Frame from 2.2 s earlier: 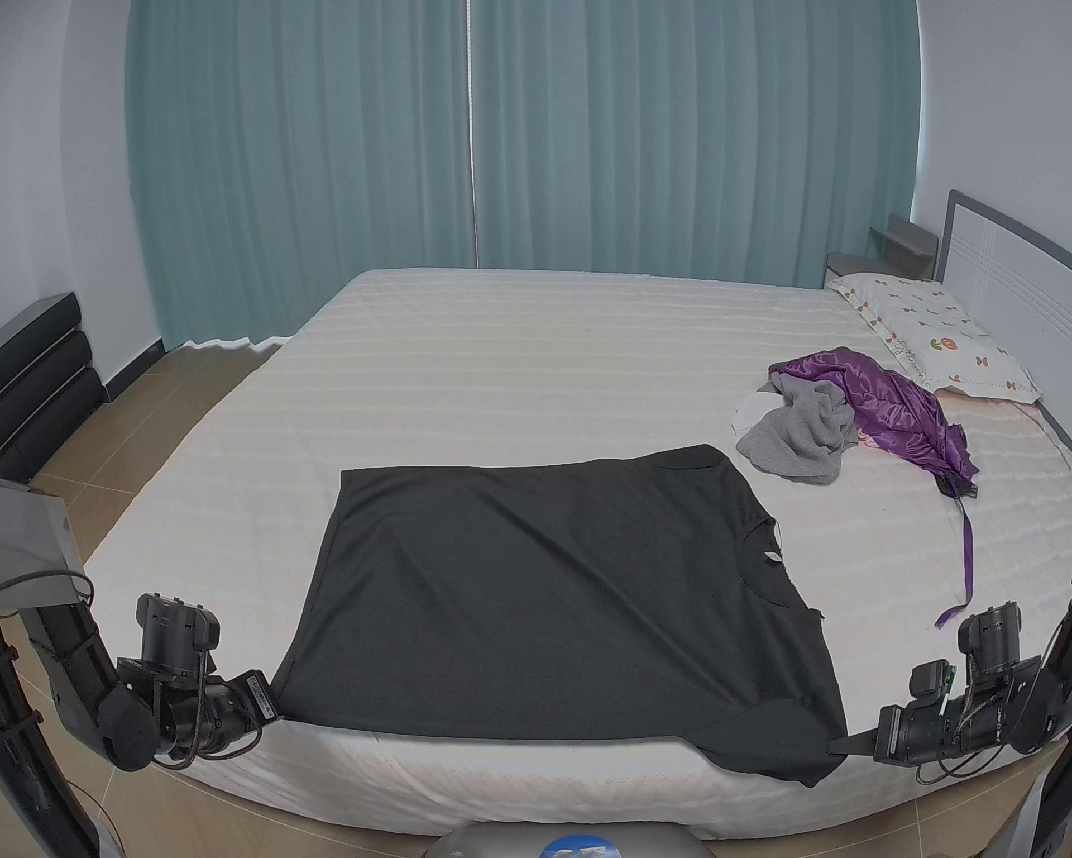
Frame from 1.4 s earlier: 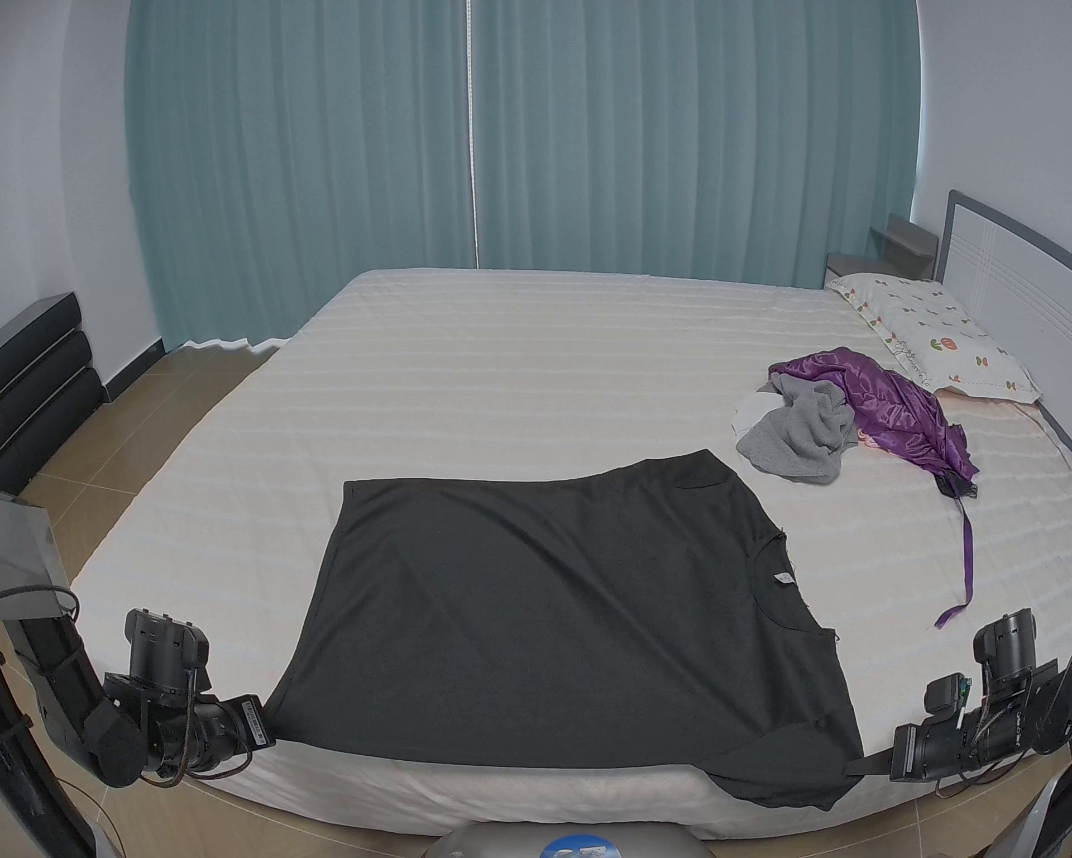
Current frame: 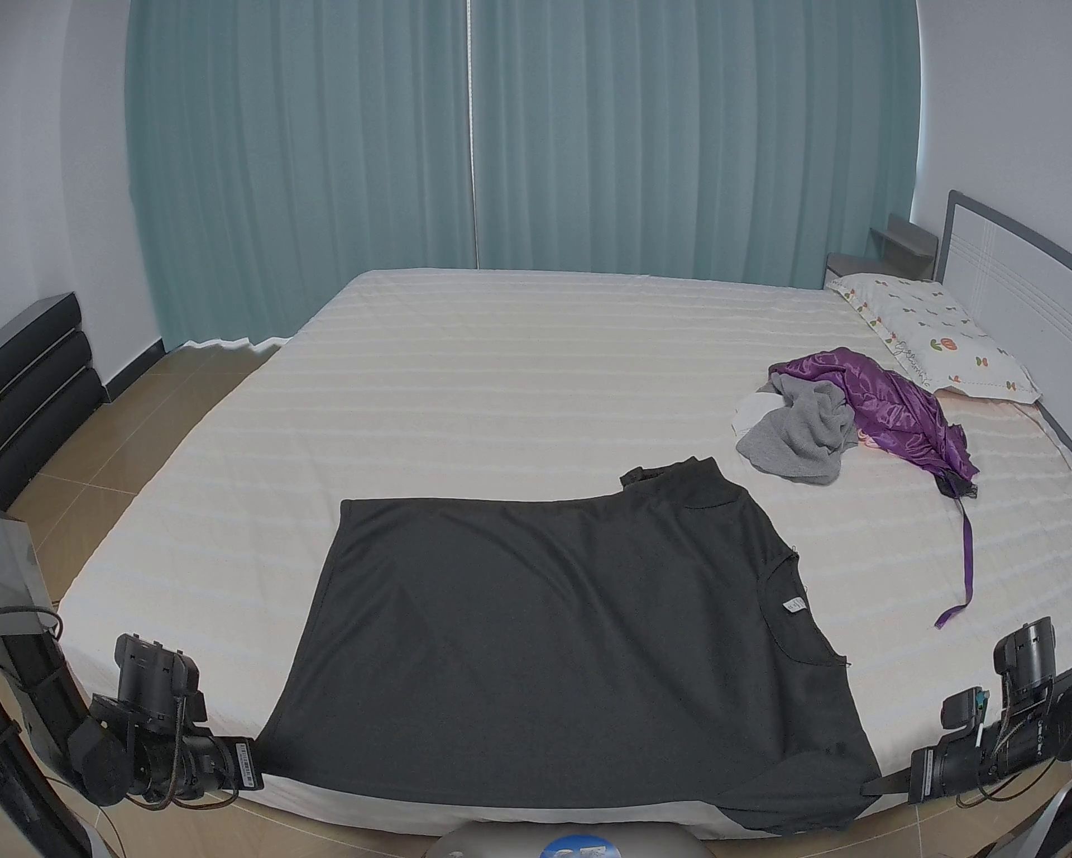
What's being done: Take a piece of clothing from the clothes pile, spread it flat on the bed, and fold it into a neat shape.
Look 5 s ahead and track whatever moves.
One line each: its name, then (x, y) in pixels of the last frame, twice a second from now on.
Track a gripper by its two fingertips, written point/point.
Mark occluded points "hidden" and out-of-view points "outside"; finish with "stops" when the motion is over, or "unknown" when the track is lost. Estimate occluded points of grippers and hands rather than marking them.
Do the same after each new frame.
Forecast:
black T-shirt: (574, 655) (571, 669) (573, 648) (573, 630) (572, 617) stops
robot's left gripper: (246, 757)/(250, 757) (237, 785)/(241, 785) (239, 734)/(244, 734) (242, 658)/(246, 657) (246, 629)/(250, 628) (264, 619)/(268, 618) (264, 632)/(268, 631) (260, 633)/(264, 632) (281, 618)/(285, 617) (295, 623)/(304, 620) (259, 618)/(325, 593)
robot's right gripper: (865, 789)/(868, 789) (870, 792)/(872, 791) (876, 766)/(878, 765) (873, 693)/(876, 693) (867, 656)/(869, 656) (842, 635)/(845, 635) (839, 632)/(842, 633) (844, 637)/(847, 638) (818, 612)/(821, 613) (794, 616)/(806, 621) (781, 618)/(828, 646)

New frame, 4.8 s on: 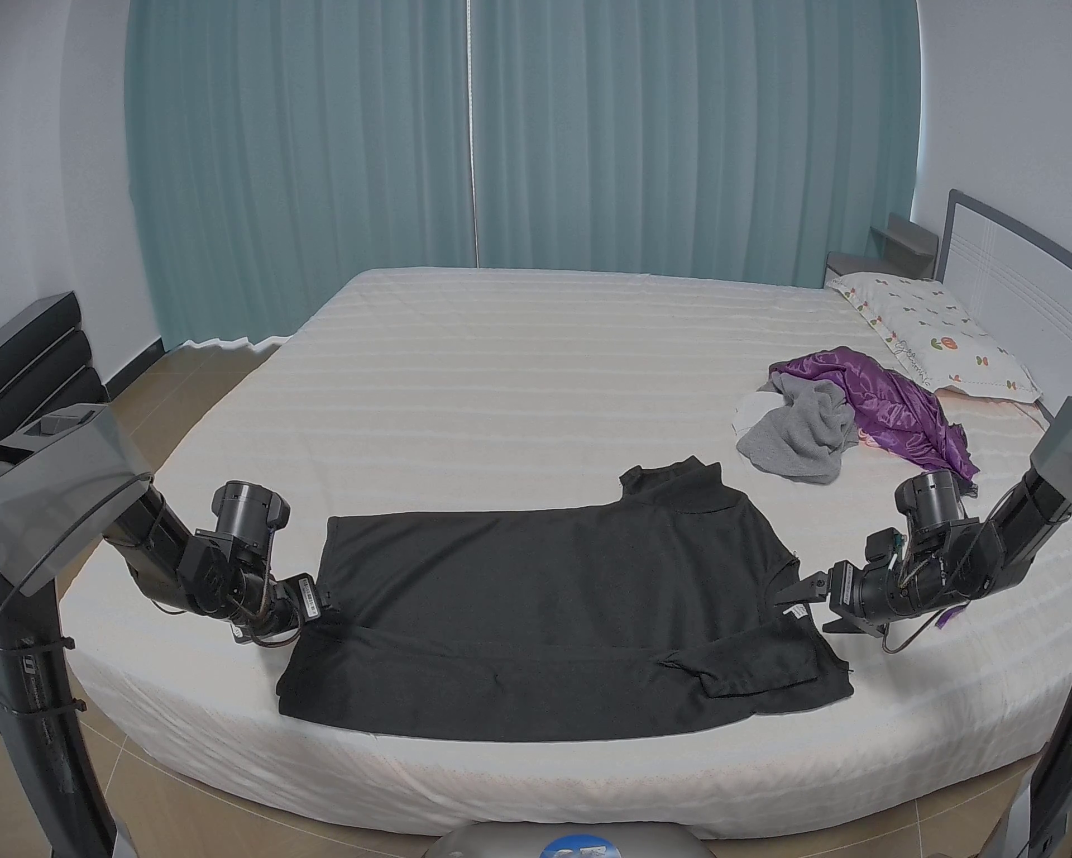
robot's left gripper: (267, 628)/(333, 607) (253, 641)/(317, 605) (275, 693)/(325, 638) (284, 715)/(333, 661) (286, 720)/(335, 667) (288, 721)/(336, 668) (288, 721)/(337, 668) (287, 723)/(337, 671) (288, 723)/(337, 671) (286, 723)/(336, 672) (280, 704)/(328, 650)
robot's right gripper: (778, 603)/(825, 628) (774, 628)/(818, 656) (738, 657)/(781, 701) (740, 648)/(778, 696) (735, 643)/(774, 691) (736, 651)/(778, 697) (752, 663)/(768, 681) (764, 663)/(766, 666) (771, 667)/(773, 670) (753, 666)/(792, 708) (777, 620)/(813, 673)

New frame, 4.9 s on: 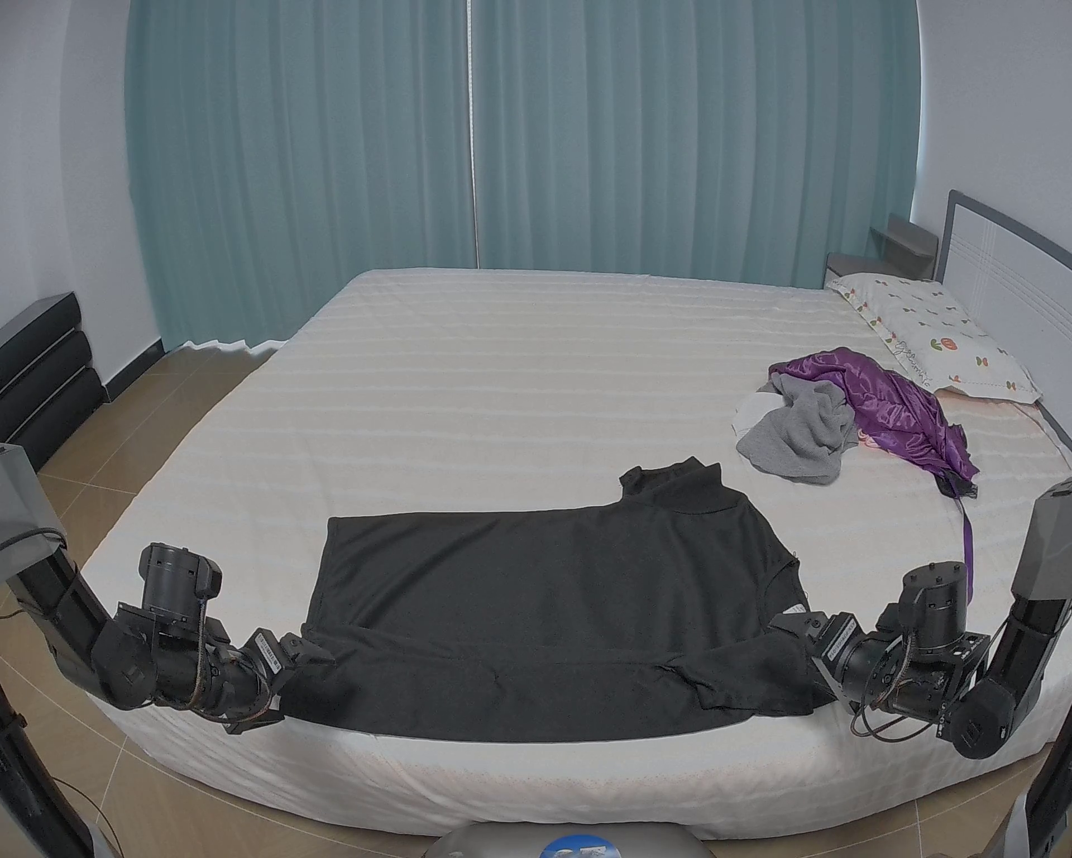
black T-shirt: (568, 618) (569, 650) stops
robot's left gripper: (282, 712)/(330, 659) (275, 673)/(321, 618) (279, 653)/(331, 608) (300, 660)/(313, 650) (292, 657)/(295, 654) (294, 660)/(297, 657) (294, 660)/(297, 658) (290, 658)/(293, 656) (288, 657)/(291, 655) (290, 662)/(293, 660) (287, 670)/(298, 661)
robot's right gripper: (775, 624)/(812, 676) (779, 617)/(814, 671) (783, 620)/(817, 673) (786, 628)/(823, 676) (787, 640)/(826, 673) (786, 641)/(824, 667) (810, 673)/(812, 673) (815, 655)/(817, 656) (815, 650)/(817, 651) (812, 644)/(814, 645) (798, 645)/(812, 652)

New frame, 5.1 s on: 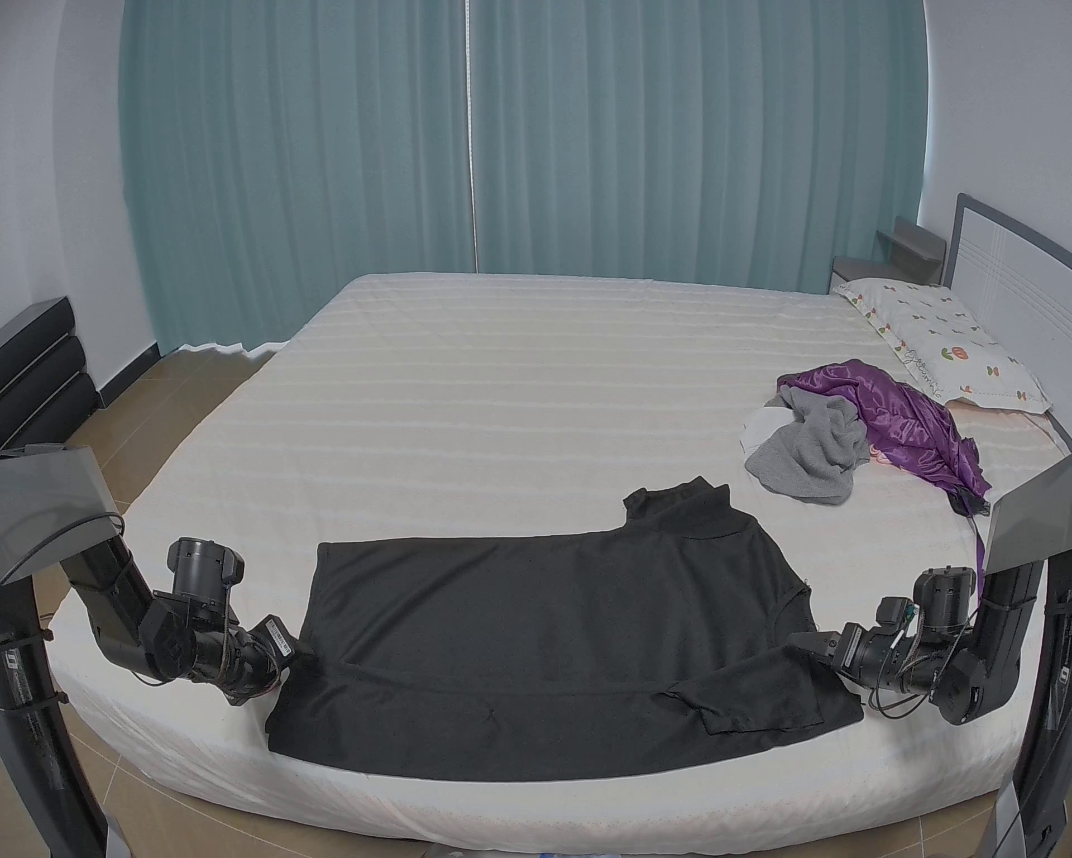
robot's left gripper: (278, 677)/(307, 653) (252, 653)/(299, 606) (260, 576)/(306, 525) (283, 535)/(324, 487) (313, 543)/(353, 499) (318, 561)/(353, 523) (328, 544)/(330, 541) stops
robot's right gripper: (791, 640)/(818, 657) (805, 597)/(828, 639) (803, 610)/(825, 656) (801, 612)/(821, 659) (799, 613)/(820, 660) (796, 615)/(818, 662) (795, 616)/(817, 663) (794, 612)/(817, 658) (781, 555)/(806, 599) (739, 495)/(772, 535) (722, 482)/(762, 516)

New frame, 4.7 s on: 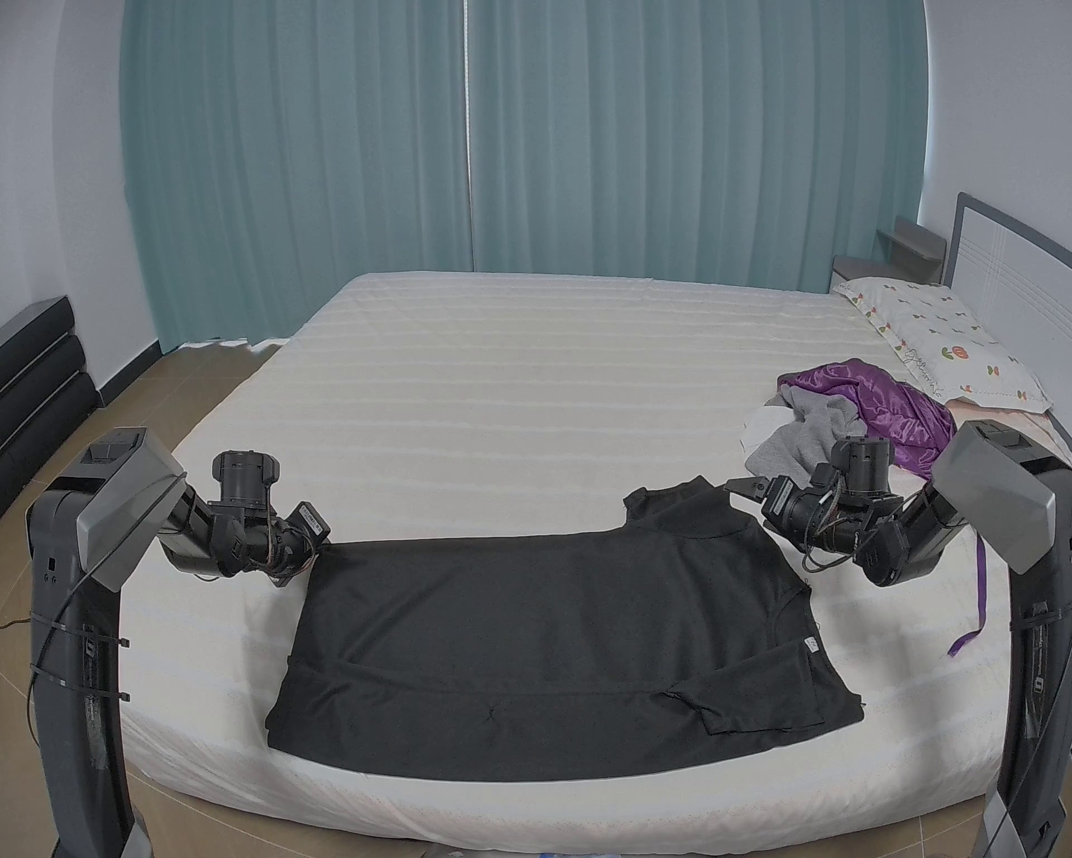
black T-shirt: (568, 649) (568, 649) (568, 647) (568, 645) (566, 640) (566, 641) (567, 646) (567, 652) (568, 662) (570, 676) (571, 680)
robot's left gripper: (324, 544)/(326, 541) (324, 544)/(327, 542) (325, 544)/(327, 542) (321, 534)/(324, 531) (310, 520)/(312, 517) (308, 524)/(310, 521) (306, 533)/(309, 530) (300, 534)/(303, 531) (294, 557)/(296, 554) (287, 595)/(289, 592) (275, 633)/(300, 614)
robot's right gripper: (729, 487)/(766, 524) (723, 487)/(762, 520) (746, 514)/(749, 517) (760, 502)/(763, 505) (770, 491)/(772, 494) (777, 498)/(779, 501) (777, 514)/(779, 517) (784, 521)/(786, 523) (795, 541)/(797, 543) (811, 584)/(813, 586) (805, 615)/(816, 621)

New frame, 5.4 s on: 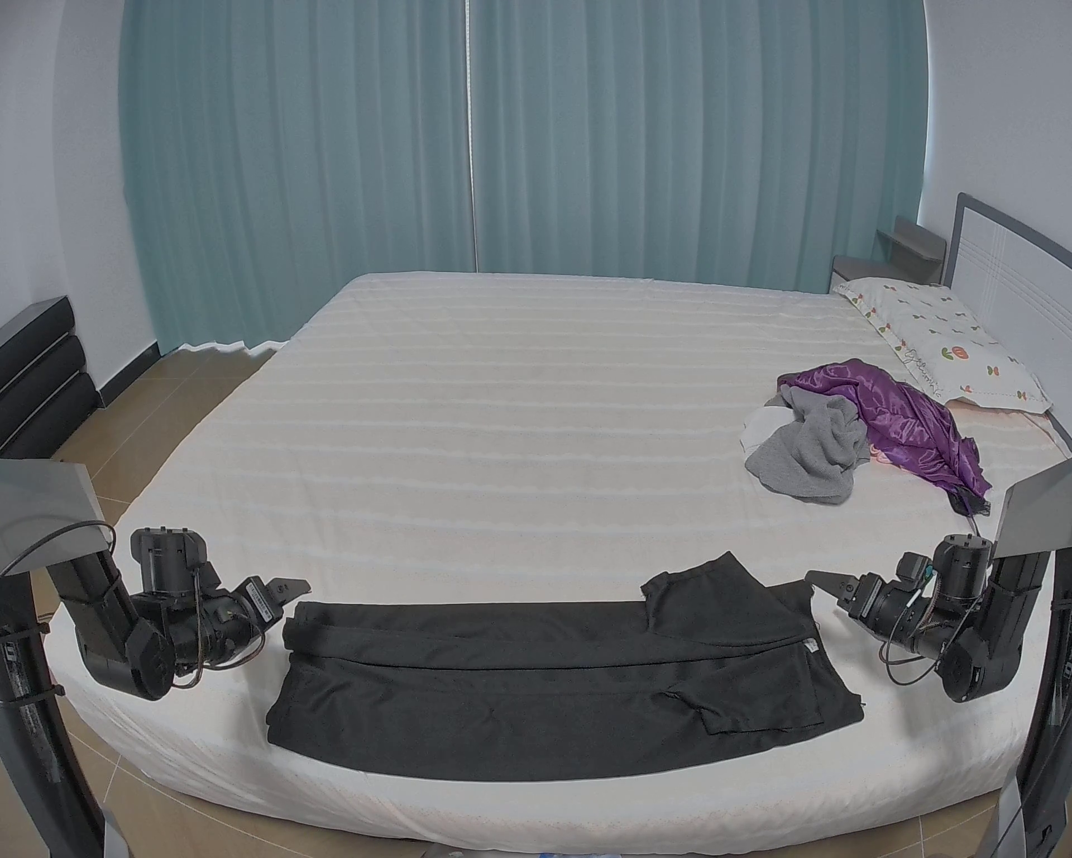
robot's left gripper: (259, 624)/(305, 586) (278, 592)/(321, 547) (303, 602)/(328, 582) (304, 584)/(306, 581) (304, 586)/(307, 584) (304, 587)/(307, 584) (284, 608)/(323, 560) (277, 625)/(310, 568) stops
robot's right gripper: (809, 577)/(840, 603) (793, 555)/(820, 596) (785, 559)/(813, 601) (784, 558)/(815, 600) (797, 572)/(800, 575) (804, 565)/(808, 569) (794, 533)/(825, 576) (742, 513)/(780, 556) (722, 537)/(762, 577) (733, 551)/(773, 589) (738, 564)/(778, 599)

